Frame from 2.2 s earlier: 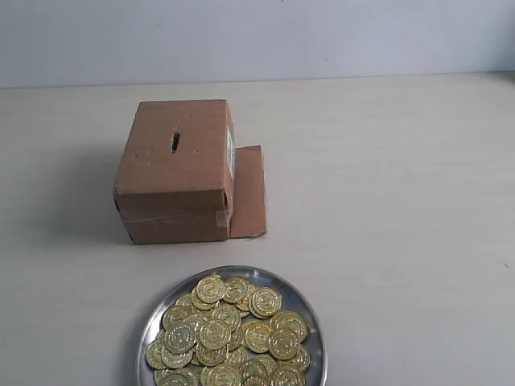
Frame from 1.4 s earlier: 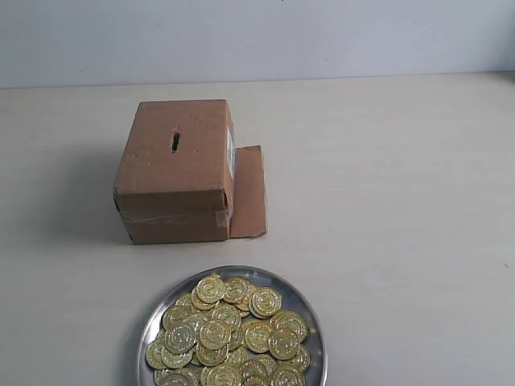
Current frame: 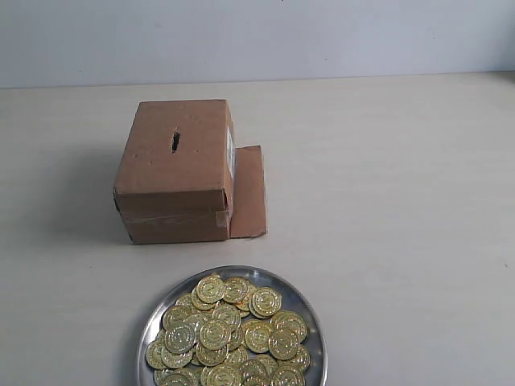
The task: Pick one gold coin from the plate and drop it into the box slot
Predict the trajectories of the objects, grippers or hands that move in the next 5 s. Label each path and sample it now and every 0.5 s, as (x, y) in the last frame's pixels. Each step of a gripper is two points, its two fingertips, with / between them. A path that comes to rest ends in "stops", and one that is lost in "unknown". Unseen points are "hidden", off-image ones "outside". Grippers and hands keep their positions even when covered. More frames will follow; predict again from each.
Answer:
robot's right gripper: outside outside outside outside outside (397, 189)/(398, 189) (301, 293)/(301, 293) (192, 306)/(193, 302) (209, 355)/(215, 302) (209, 365)/(205, 309) (217, 358)/(214, 309)

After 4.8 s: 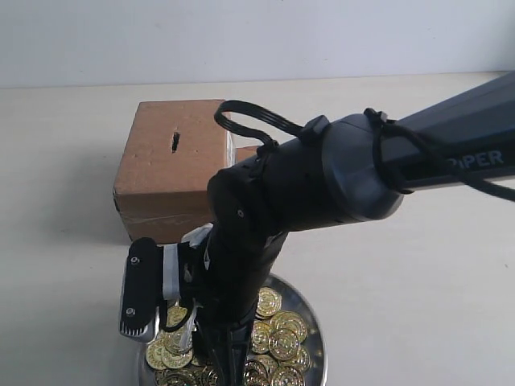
robot's right gripper: (209, 362)/(207, 312) (218, 359)/(216, 310) (214, 364)/(214, 316) (212, 363)/(212, 315) (221, 345)/(219, 298) (232, 347)/(229, 299) (229, 348)/(226, 301) (231, 350)/(229, 303) (236, 360)/(234, 313) (235, 354)/(233, 317) (234, 351)/(232, 313)

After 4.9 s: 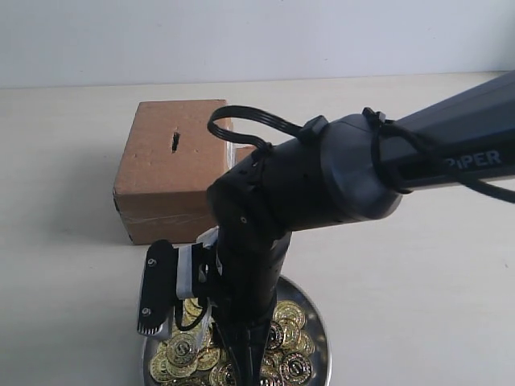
robot's left gripper: outside outside outside outside outside (49, 335)/(49, 334) (116, 286)/(116, 286) (157, 295)/(158, 294) (170, 289)/(177, 257) (188, 291)/(197, 263) (187, 284)/(197, 259)
robot's right gripper: (234, 353)/(233, 316) (245, 350)/(243, 310) (224, 342)/(222, 299) (229, 349)/(225, 305) (226, 336)/(222, 290) (222, 327)/(219, 281) (222, 328)/(219, 281) (214, 319)/(212, 274) (204, 308)/(203, 263) (199, 304)/(199, 259) (188, 301)/(190, 256)

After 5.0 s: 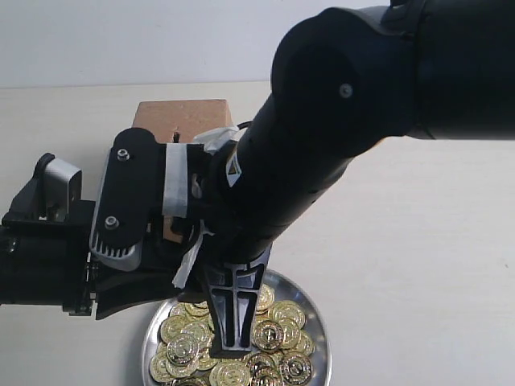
gold coin: hidden hidden hidden (177, 278) (166, 234) (152, 159) (143, 115) hidden hidden hidden hidden
robot's left gripper: (187, 284)/(197, 259) (188, 280)/(194, 265) (192, 265)/(193, 264) (193, 264)/(193, 263) (180, 242)/(181, 241) (140, 114)/(141, 113) (172, 92)/(174, 92) (183, 108)/(184, 108) (190, 111)/(191, 111) (184, 108)/(186, 108) (194, 111)/(196, 111)
robot's right gripper: (188, 301)/(190, 256) (182, 300)/(185, 254) (176, 294)/(180, 249) (170, 302)/(179, 229) (229, 251)/(233, 221) (237, 260)/(237, 260) (231, 256)/(231, 256) (230, 256)/(230, 256) (230, 256)/(230, 256) (233, 259)/(233, 258) (232, 263)/(232, 262)

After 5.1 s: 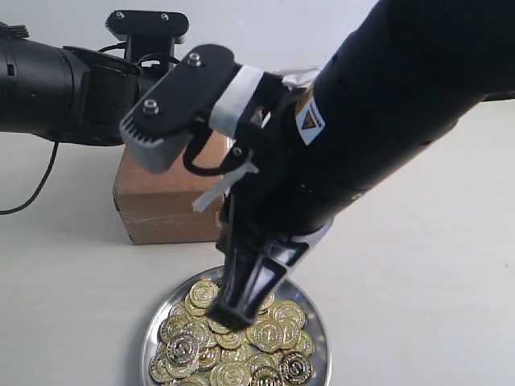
gold coin: hidden hidden hidden (179, 128) (170, 134) (170, 140) (172, 138) (171, 137) hidden hidden hidden
slotted cardboard box: (185, 173) (185, 173) (185, 173) (185, 173) (185, 173) (185, 173) (185, 173) (184, 173) (180, 173) (177, 172) (175, 172)
robot's left gripper: (196, 111)/(198, 111) (229, 111)/(231, 111) (230, 105)/(231, 105) (193, 99)/(194, 99) (171, 123)/(173, 123) (178, 138)/(179, 138) (182, 137)/(184, 137) (179, 140)/(180, 140) (168, 140)/(205, 137) (156, 69)/(158, 69) outside
robot's right gripper: (230, 251)/(230, 250) (190, 173)/(190, 172) (190, 172)/(190, 172) (190, 172)/(190, 172) (189, 171)/(189, 170) (188, 171)/(189, 170) (188, 171)/(189, 170) (188, 171)/(189, 170) (188, 171)/(189, 170) (188, 171)/(189, 171) (208, 148)/(209, 147)

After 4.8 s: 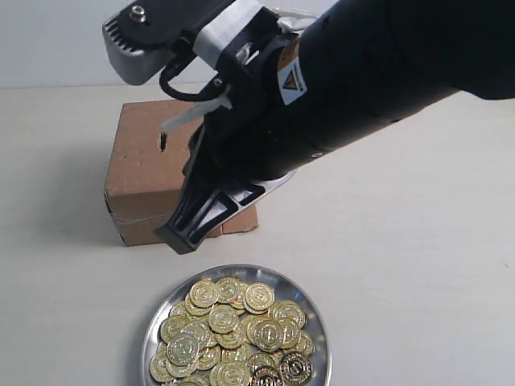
robot's right gripper: (196, 178)/(196, 177) outside outside outside outside outside outside outside outside outside outside

